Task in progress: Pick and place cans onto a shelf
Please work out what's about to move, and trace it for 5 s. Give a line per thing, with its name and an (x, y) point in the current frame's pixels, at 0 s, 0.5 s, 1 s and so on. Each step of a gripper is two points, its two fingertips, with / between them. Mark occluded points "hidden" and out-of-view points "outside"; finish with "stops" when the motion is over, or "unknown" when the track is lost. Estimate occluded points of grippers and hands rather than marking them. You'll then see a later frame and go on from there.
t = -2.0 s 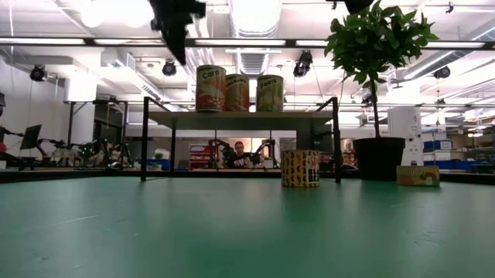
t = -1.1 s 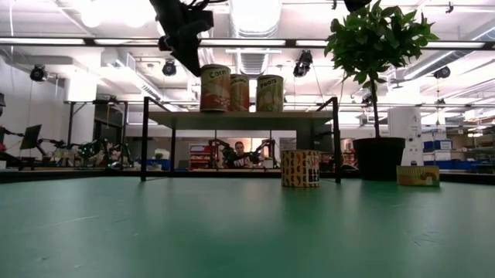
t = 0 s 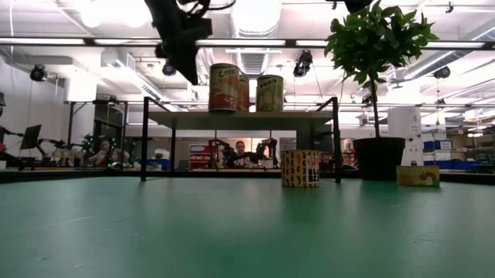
corn can: (224, 87) (232, 87) (237, 87) stops
yellow spicy black beans can: (300, 168) (300, 168) (300, 168) (300, 168) (300, 168) (300, 168) (300, 168) (298, 168) (290, 160) (276, 107) (272, 107)
robot's left gripper: (197, 84)/(197, 84) (215, 83)/(215, 83) (220, 80)/(220, 80) (216, 79)/(216, 79) (219, 16)/(219, 16) outside outside outside outside (223, 11)/(222, 9) (245, 47)/(248, 67)
robot's right gripper: outside outside outside outside (323, 21)/(323, 21) (338, 128)/(338, 128) (329, 147)/(331, 146) (300, 173)/(315, 168) (285, 165)/(296, 163) (270, 96)/(279, 113) (268, 101)/(275, 111)

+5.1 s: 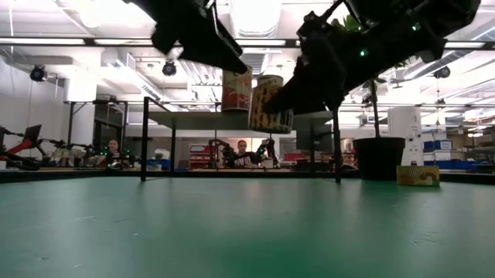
yellow spicy black beans can: (271, 109) (266, 139) (261, 168) (261, 168) (263, 168) (275, 167) (278, 167) (278, 167) (259, 166) (245, 166) (230, 166)
robot's left gripper: (241, 52)/(245, 67) (224, 72)/(234, 72) (224, 87)/(237, 81) (249, 115)/(267, 110) (249, 146)/(270, 146) (254, 155)/(277, 158) (251, 130)/(271, 133) (247, 123)/(265, 125) (241, 130)/(258, 136) (238, 120)/(254, 129) (230, 140)/(233, 142)
robot's right gripper: (267, 109)/(276, 114) (248, 158)/(260, 155) (247, 144)/(262, 141) (285, 72)/(291, 81) (287, 91)/(292, 95) (288, 97)/(292, 100) (284, 126)/(288, 126) (292, 147)/(292, 147) (300, 152)/(300, 152) (295, 172)/(295, 172) (277, 174)/(277, 174)

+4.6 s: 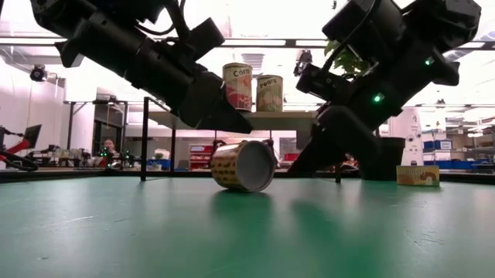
yellow spicy black beans can: (243, 166) (227, 166) (211, 166) (198, 166) (206, 166) (239, 165) (311, 165) (431, 165) (384, 166) (359, 166) (352, 166)
robot's left gripper: (237, 119)/(251, 127) (230, 141)/(231, 142) (223, 114)/(223, 114) (162, 151)/(162, 151) (179, 165)/(179, 165) (163, 169)/(163, 169) (177, 116)/(177, 116) (227, 36)/(227, 36) (243, 35)/(243, 35) (272, 37)/(274, 32) (347, 73)/(374, 67)
robot's right gripper: (290, 174)/(290, 174) (272, 168)/(272, 168) (264, 156)/(264, 156) (238, 158)/(238, 158) (196, 155)/(196, 155) (181, 117)/(181, 117) (233, 98)/(233, 98) outside (419, 110)/(419, 110) (376, 89)/(376, 90) (439, 93)/(439, 93)

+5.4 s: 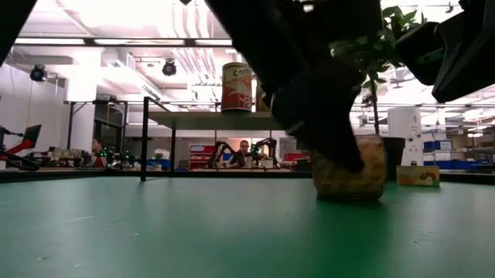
yellow spicy black beans can: (349, 167) (338, 139) (272, 74) (204, 53) (186, 71) (187, 85) (188, 96) stops
robot's left gripper: (339, 139)/(358, 161) (329, 151)/(344, 175) (273, 79)/(289, 90) (182, 57)/(203, 56) (177, 84)/(198, 82) (183, 98)/(205, 99) (182, 99)/(204, 101) (182, 100)/(204, 100) (181, 100)/(204, 99) (181, 95)/(204, 93) (184, 78)/(207, 77)
robot's right gripper: (446, 97)/(446, 97) (436, 98)/(436, 98) (414, 95)/(414, 95) (376, 59)/(376, 59) (348, 58)/(348, 58) (336, 66)/(336, 66) (336, 66)/(336, 66) (336, 66)/(336, 66) (336, 66)/(336, 66) (336, 66)/(336, 66) (336, 62)/(336, 62)

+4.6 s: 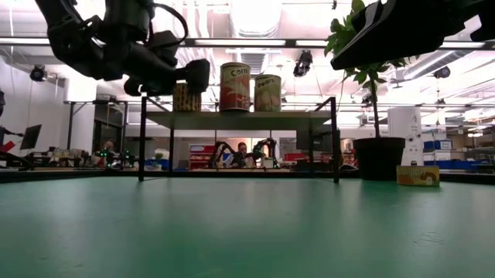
robot's left gripper: (180, 91)/(204, 89) (182, 75)/(206, 76) (178, 46)/(201, 43) (182, 44)/(190, 41) (180, 84)/(180, 84) (179, 100)/(179, 100) (189, 75)/(189, 75) (190, 95)/(190, 95) (190, 92)/(190, 92) (208, 43)/(208, 43) outside
robot's right gripper: (336, 66)/(336, 66) (336, 61)/(336, 61) (336, 60)/(336, 60) (336, 59)/(336, 59) (336, 59)/(336, 59) (336, 59)/(336, 59) (336, 60)/(336, 60) (336, 60)/(336, 60) (336, 60)/(336, 60) (363, 65)/(363, 65) (406, 131)/(406, 131)

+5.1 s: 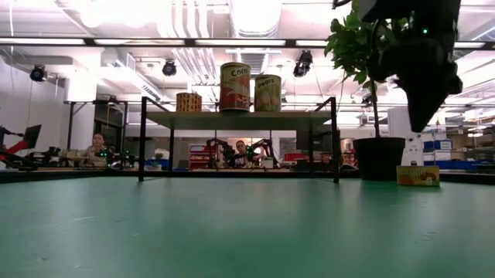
blue and pink can: hidden hidden hidden hidden (481, 166) (413, 155) (346, 145) (285, 139) (274, 161) (275, 168) (276, 168)
robot's left gripper: outside outside outside outside outside outside outside outside outside outside (206, 33)/(206, 32)
robot's right gripper: (416, 131)/(416, 131) outside outside outside outside (451, 131)/(479, 139) (335, 103)/(355, 118) (271, 133)/(286, 136) (257, 145)/(274, 146) (294, 82)/(300, 90) (322, 140)/(322, 141)

